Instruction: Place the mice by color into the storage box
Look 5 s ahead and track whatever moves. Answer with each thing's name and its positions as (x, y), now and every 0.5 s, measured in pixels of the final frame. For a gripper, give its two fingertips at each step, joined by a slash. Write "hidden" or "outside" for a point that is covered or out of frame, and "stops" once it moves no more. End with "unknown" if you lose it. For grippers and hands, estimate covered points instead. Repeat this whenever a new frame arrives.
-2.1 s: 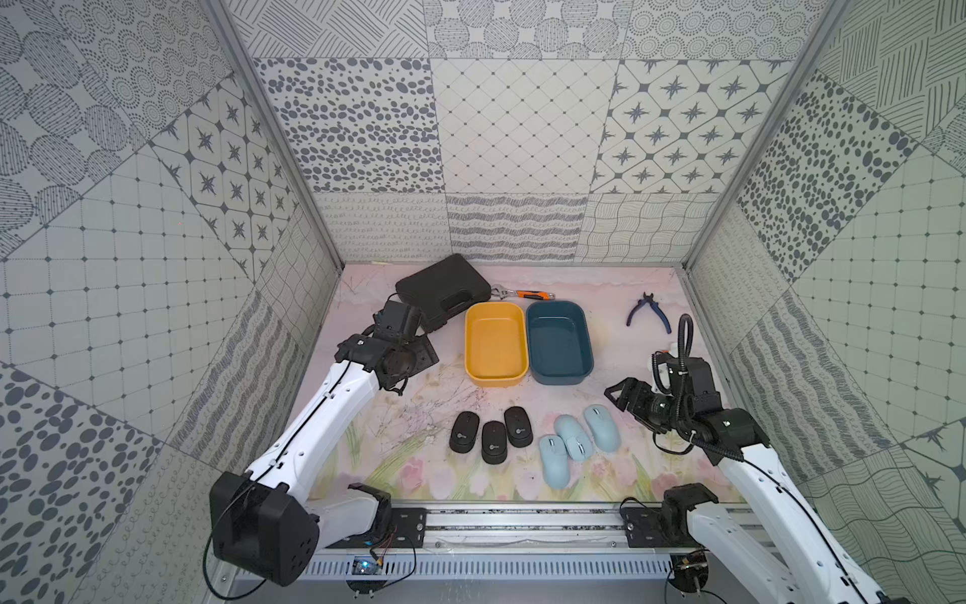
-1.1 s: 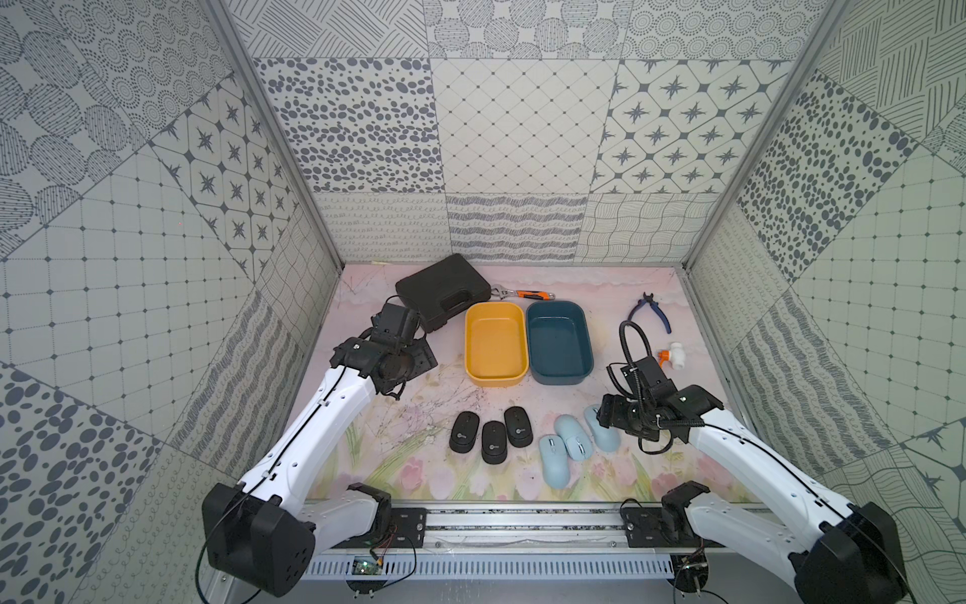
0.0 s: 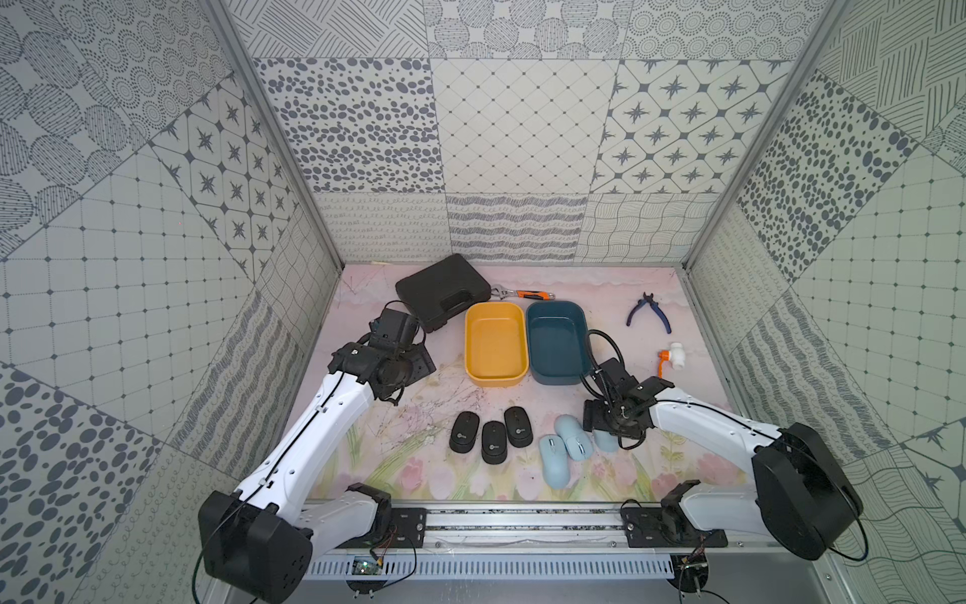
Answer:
light blue mouse: (601, 427) (601, 428) (601, 429) (604, 432) (593, 391) (567, 346) (554, 336) stops
robot's right gripper: (586, 423)/(618, 429) (588, 429)/(619, 433) (590, 429)/(614, 432) (593, 431)/(617, 434) (587, 391)/(612, 394) (547, 332)/(569, 332) (541, 332)/(565, 331) (546, 329)/(575, 329) (565, 412)/(598, 407) (554, 430)/(587, 424) (559, 436)/(588, 431)

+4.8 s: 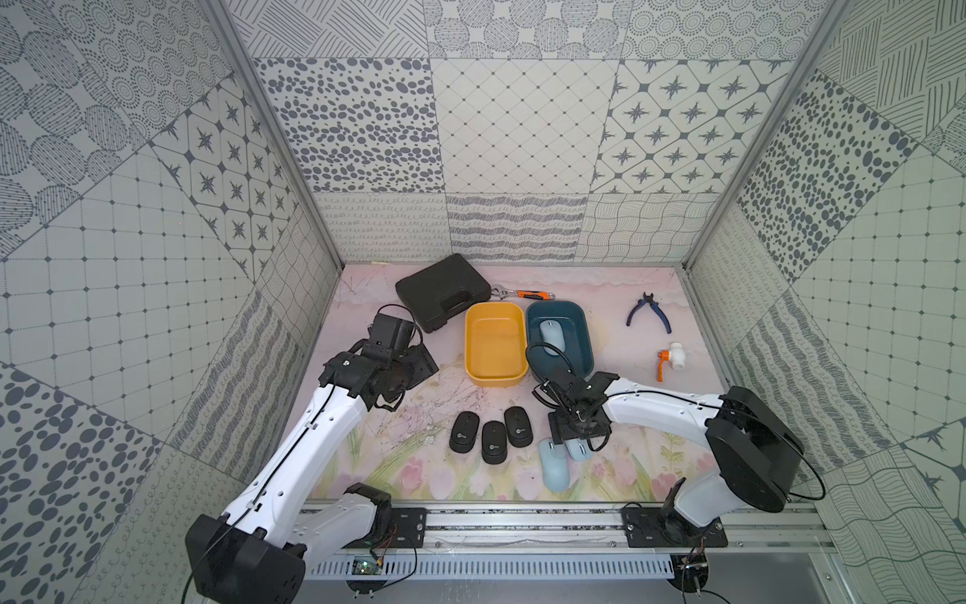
light blue mouse: (574, 436) (575, 438) (577, 439) (581, 435) (576, 373) (571, 333) (568, 325) stops
robot's right gripper: (557, 435)/(590, 430) (560, 436)/(584, 432) (562, 436)/(586, 432) (567, 435)/(591, 431) (560, 369)/(585, 366) (556, 335)/(578, 332) (551, 331)/(575, 329) (546, 418)/(578, 409) (536, 466)/(572, 456) (533, 469)/(567, 461) (538, 469)/(565, 463)

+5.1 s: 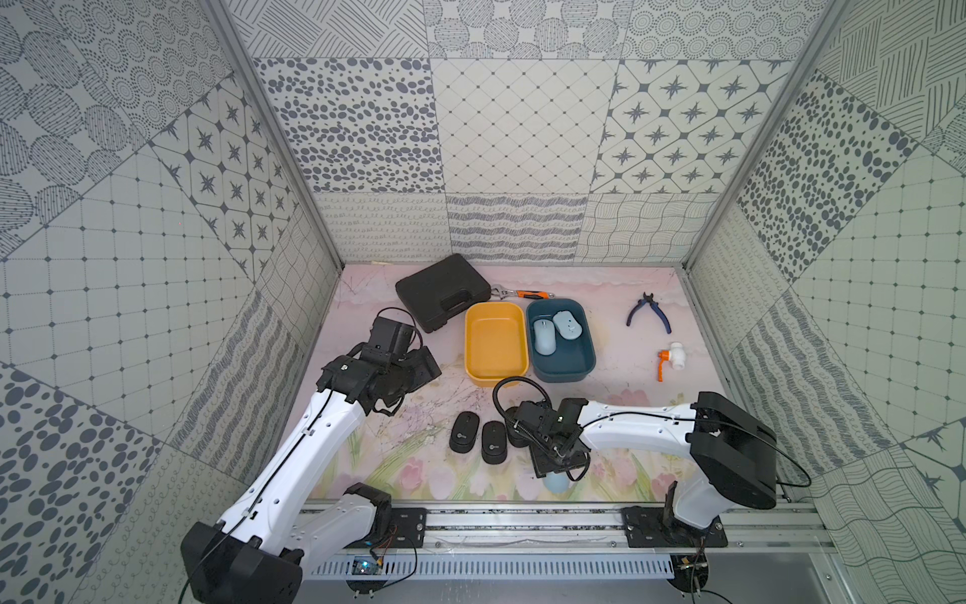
light blue mouse: (554, 465) (555, 465) (555, 455) (565, 371) (560, 350) (560, 355) stops
robot's right gripper: (540, 469)/(565, 463) (541, 468)/(565, 462) (541, 452)/(565, 446) (551, 367)/(574, 364) (547, 347)/(568, 343) (541, 346)/(568, 341) (544, 343)/(573, 339) (510, 410)/(541, 401) (506, 429)/(537, 421) stops

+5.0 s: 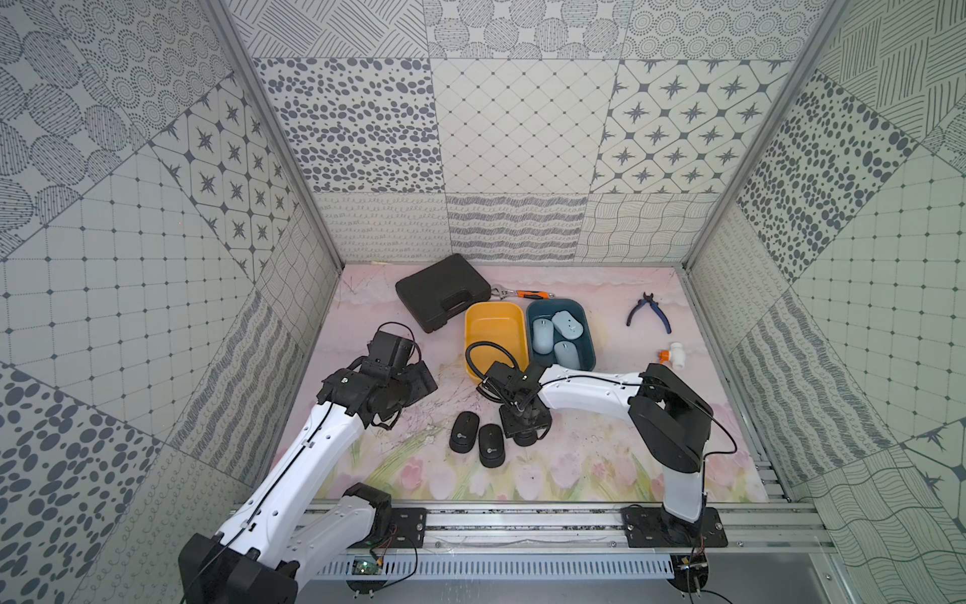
black mouse: (521, 426) (524, 424) (519, 408) (509, 341) (501, 343) stops
robot's right gripper: (510, 431)/(533, 425) (511, 430)/(534, 424) (506, 411)/(530, 403) (495, 343)/(518, 337) (488, 344)/(509, 337) (489, 349)/(514, 340) (483, 436)/(512, 423) (478, 447)/(509, 438) stops

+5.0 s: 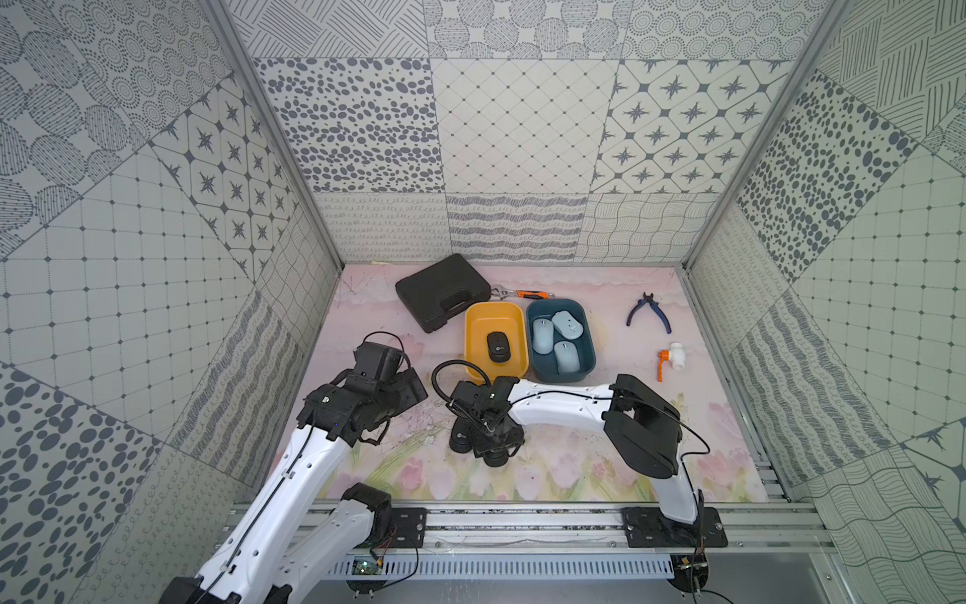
black mouse: (494, 445) (495, 445) (501, 442) (504, 438) (504, 423) (497, 413) (491, 403) stops
robot's right gripper: (481, 451)/(507, 444) (483, 450)/(507, 442) (490, 447)/(515, 438) (492, 443)/(517, 434) (492, 427)/(517, 419) (491, 387)/(517, 380) (486, 373)/(514, 364) (492, 419)/(521, 406) (478, 410)/(507, 395) stops

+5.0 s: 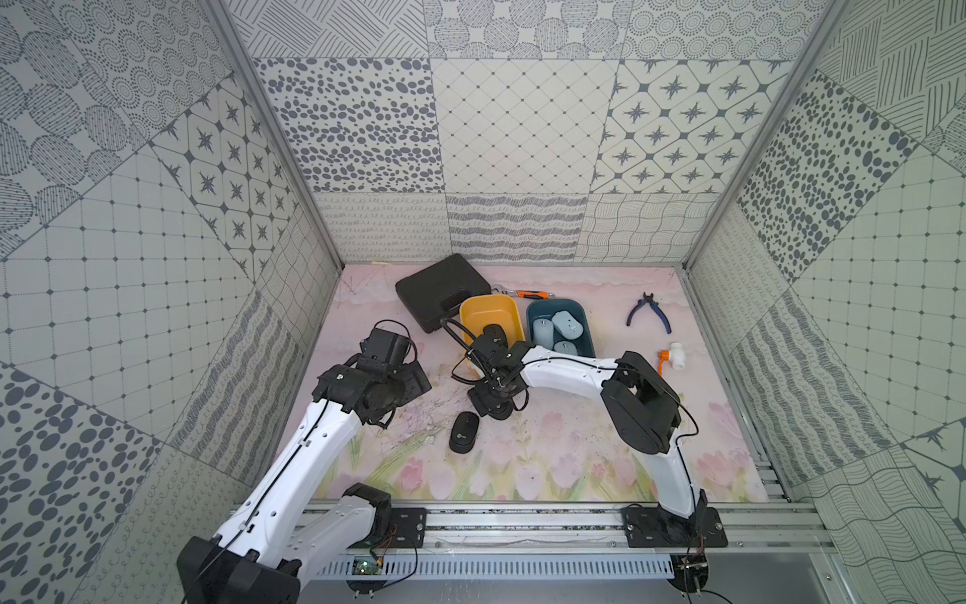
black mouse: (491, 403) (495, 403) (495, 403) (495, 404) (494, 409) (492, 409) (493, 409) (499, 400) (494, 348) (486, 341) (480, 344)
robot's right gripper: (477, 407)/(504, 390) (483, 409)/(507, 395) (485, 411)/(511, 395) (484, 411)/(506, 397) (484, 418)/(507, 403) (484, 415)/(505, 401) (486, 415)/(505, 402) (493, 407)/(513, 393) (485, 347)/(507, 337) stops

